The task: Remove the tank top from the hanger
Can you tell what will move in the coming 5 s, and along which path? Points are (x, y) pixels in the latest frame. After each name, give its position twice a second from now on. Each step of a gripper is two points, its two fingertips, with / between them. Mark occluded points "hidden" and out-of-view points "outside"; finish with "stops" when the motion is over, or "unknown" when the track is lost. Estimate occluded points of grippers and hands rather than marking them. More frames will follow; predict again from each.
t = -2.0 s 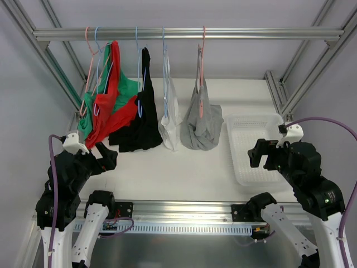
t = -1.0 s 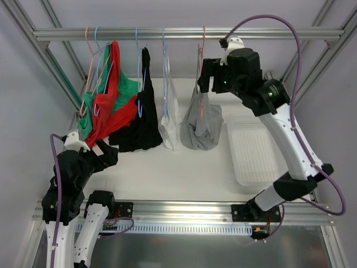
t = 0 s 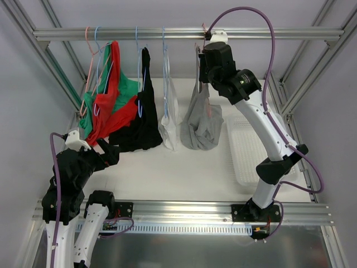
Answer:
grey tank top: (201, 118) (202, 116) (207, 129) (212, 143) (217, 149) (221, 155) (219, 156) (217, 161) (214, 165) (211, 165) (208, 166)
pink wire hanger: (204, 71) (207, 68) (219, 102) (231, 136) (239, 143) (246, 151) (241, 154) (233, 140) (221, 114) (213, 95) (206, 75)
robot's left gripper: (99, 152)/(119, 147) (101, 153)/(120, 147) (120, 148)/(136, 154) (160, 135)/(168, 147) (200, 107)/(220, 121) (210, 112)/(216, 116) (187, 103)/(187, 103) (193, 122)/(194, 122) (201, 171)/(201, 171) (174, 166)/(174, 166) (173, 171)/(173, 171)
robot's right gripper: (204, 70)/(205, 70) (208, 66)/(208, 66) (221, 91)/(221, 91) (236, 137)/(237, 137) (249, 153)/(249, 153) (254, 156)/(254, 156) (251, 166)/(251, 166) (256, 168)/(256, 168) (221, 111)/(221, 110) (228, 103)/(229, 103) (206, 70)/(206, 70)

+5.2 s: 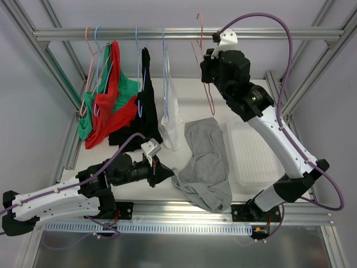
grey tank top: (206, 166) (206, 166) (206, 167) (205, 167) (204, 168) (206, 169) (216, 163) (250, 131) (261, 130) (259, 144) (259, 144)
robot's left gripper: (174, 172)/(174, 172) (173, 171)/(173, 171) (174, 164)/(189, 176) (191, 164)/(208, 175) (194, 166)/(209, 177) (197, 175)/(198, 175) (220, 143)/(221, 143) (267, 100)/(268, 100) (285, 93)/(286, 94) (268, 107)/(290, 123) (147, 119)/(172, 123)
robot's right gripper: (203, 63)/(203, 63) (199, 71)/(199, 71) (200, 72)/(201, 72) (191, 76)/(206, 76) (216, 90)/(237, 90) (257, 119)/(280, 119) (273, 138)/(296, 141) (338, 170)/(356, 174) (331, 180)/(347, 182) (314, 173)/(333, 175) (228, 130)/(244, 123)

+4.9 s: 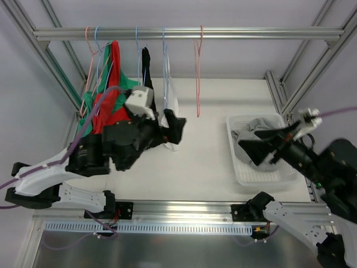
white tank top: (170, 113) (170, 113) (170, 113) (170, 111) (171, 105) (181, 116) (197, 144) (202, 159) stops
blue wire hanger: (165, 73) (165, 73) (165, 72) (168, 71) (171, 68) (190, 86) (218, 120) (226, 136) (227, 138) (224, 138) (223, 139)
robot's left gripper: (160, 113)/(187, 120) (124, 147)/(148, 151) (127, 158)/(148, 166) (123, 158)/(144, 164) (123, 158)/(145, 164) (125, 152)/(147, 158) (157, 103)/(177, 110) (190, 107)/(199, 115) (190, 112)/(196, 118) (188, 111)/(189, 112) (184, 112)/(185, 113)
robot's right gripper: (240, 140)/(255, 131) (170, 92)/(189, 88) (159, 80)/(168, 78) (166, 75)/(166, 75) (169, 69)/(169, 69) (187, 90)/(187, 90) (233, 134)/(233, 134) (242, 150)/(242, 150) stops

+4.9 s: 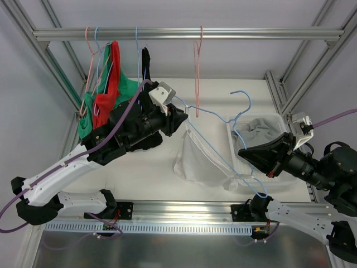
pink wire hanger: (197, 71) (198, 71) (199, 71) (199, 71) (199, 71) (199, 71) (199, 71) (199, 71) (207, 71) (211, 71) (205, 71)
white tank top: (201, 160) (201, 158) (192, 156) (194, 169) (189, 172) stops
blue wire hanger: (224, 138) (221, 140) (220, 150) (202, 120) (177, 74) (187, 90) (192, 81) (193, 65) (202, 67) (201, 70) (200, 71)
robot's left gripper: (184, 111)/(187, 114) (182, 110)/(182, 110) (157, 98)/(157, 98) (169, 124)/(169, 124) (179, 158)/(179, 158) (163, 153)/(179, 162) (160, 157)/(173, 169) (159, 158)/(172, 170) (157, 158)/(170, 170) (158, 158)/(172, 170) (161, 163)/(178, 172)
robot's right gripper: (239, 150)/(239, 150) (239, 150)/(239, 150) (237, 167)/(237, 167) (221, 144)/(221, 144) (185, 104)/(185, 104) (202, 120)/(202, 120) (195, 90)/(195, 90) (196, 66)/(196, 66) (203, 72)/(203, 72) (197, 74)/(205, 73) (202, 90)/(225, 88)

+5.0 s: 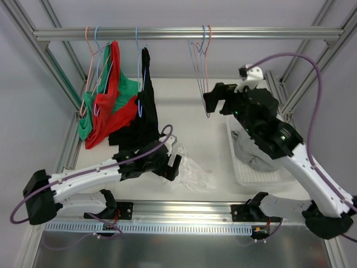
white tank top: (189, 173) (193, 174) (198, 171) (235, 135) (264, 140) stops
black tank top: (141, 120) (141, 120) (141, 120) (141, 120) (141, 120) (141, 120) (141, 120) (141, 120) (141, 119) (144, 118) (149, 118)
blue wire hanger: (141, 73) (141, 73) (141, 73) (141, 73) (141, 73) (141, 73) (141, 73) (141, 72) (146, 72) (152, 69) (160, 65)
robot's left gripper: (161, 164)/(178, 173) (176, 167)/(191, 175) (192, 171)/(193, 171) (245, 127)/(246, 128) (254, 121)/(273, 136) (175, 115)/(200, 126) (151, 163)/(169, 174) (151, 174)/(168, 186) (147, 177)/(164, 187) stops
robot's right gripper: (205, 94)/(227, 91) (234, 140)/(252, 131) (245, 151)/(264, 142) (291, 161)/(309, 156) (304, 170)/(320, 165) (241, 139)/(260, 132) (169, 96)/(190, 89) (132, 85)/(151, 78) (147, 74)/(152, 73) (153, 72)/(153, 72) (158, 66)/(158, 66)

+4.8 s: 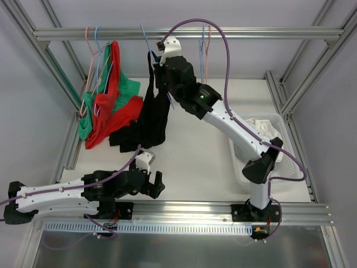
black tank top: (147, 119) (153, 116) (158, 116) (186, 145) (198, 157) (198, 158) (197, 158) (196, 162) (193, 167) (184, 167) (180, 167)
blue wire hanger: (158, 70) (166, 64) (175, 70) (211, 111) (229, 129) (230, 134) (228, 140) (219, 142) (185, 103) (169, 85) (174, 68)
robot's left gripper: (148, 177)/(164, 186) (147, 176)/(164, 186) (146, 167)/(164, 175) (142, 119)/(164, 124) (187, 116)/(202, 124) (189, 117)/(189, 117) (169, 108)/(169, 108) (163, 115)/(163, 115) (187, 156)/(187, 156) (185, 178)/(186, 178) (176, 177)/(176, 177)
robot's right gripper: (156, 70)/(156, 70) (162, 56)/(162, 56) (176, 71)/(176, 71) (216, 116)/(216, 116) (242, 136)/(242, 136) (240, 138)/(240, 138) (235, 148)/(235, 148) (238, 156)/(238, 156) (206, 119)/(206, 119) (180, 114)/(180, 114) (167, 103)/(167, 103)

